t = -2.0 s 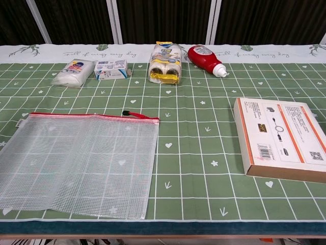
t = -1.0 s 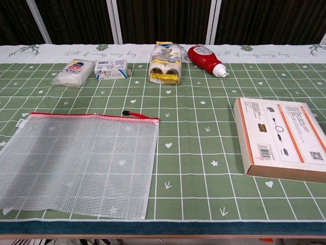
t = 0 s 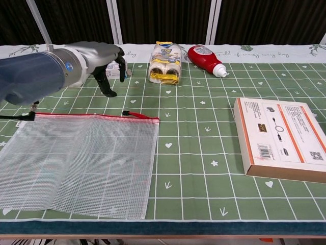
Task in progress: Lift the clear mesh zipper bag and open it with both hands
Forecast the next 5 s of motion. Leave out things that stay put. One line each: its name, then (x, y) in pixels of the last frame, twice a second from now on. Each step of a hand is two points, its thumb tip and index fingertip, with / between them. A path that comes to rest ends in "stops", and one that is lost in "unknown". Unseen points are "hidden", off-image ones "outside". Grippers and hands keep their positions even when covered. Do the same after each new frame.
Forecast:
clear mesh zipper bag: (76, 163) (76, 163) (76, 163) (76, 163) (76, 163) (76, 164) (76, 165) (87, 154) (135, 132) (169, 118) (184, 110)
left hand: (115, 95)/(122, 81) (127, 115)/(134, 103) (130, 117)/(136, 107) (131, 118)/(136, 110) (132, 118)/(135, 112) (132, 118)/(135, 114) (135, 112)/(138, 107) (153, 83)/(156, 78) (189, 47)/(195, 40) (217, 21)/(222, 15) (232, 8)/(236, 2)
right hand: outside outside outside outside outside outside outside outside outside (267, 39)/(269, 27) (229, 54)/(239, 39)

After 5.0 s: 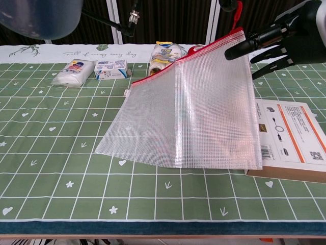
clear mesh zipper bag: (185, 109) (184, 111) (184, 112) (183, 112) (185, 106) (198, 90) (222, 77) (227, 65) (217, 55) (208, 46) (208, 40)
left hand: (233, 8)/(237, 2) (233, 6)/(237, 0) (232, 6)/(236, 0) (229, 5)/(233, 0) (225, 5)/(230, 0) (205, 8)/(210, 2) (193, 10)/(197, 4) (175, 9)/(179, 3) (147, 7)/(151, 1) (107, 10)/(109, 4) (82, 12)/(84, 6)
right hand: (227, 55)/(237, 40) (224, 44)/(231, 36) (229, 37)/(232, 35) (232, 36)/(234, 34) (233, 27)/(236, 25) (235, 7)/(239, 7) (239, 0)/(243, 0) outside outside outside outside

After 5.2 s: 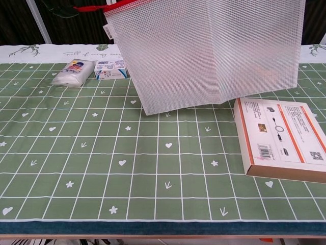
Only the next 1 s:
clear mesh zipper bag: (209, 39) (205, 50) (199, 81)
left hand: (75, 13)/(78, 7) (74, 20)/(72, 4) (67, 25)/(61, 3)

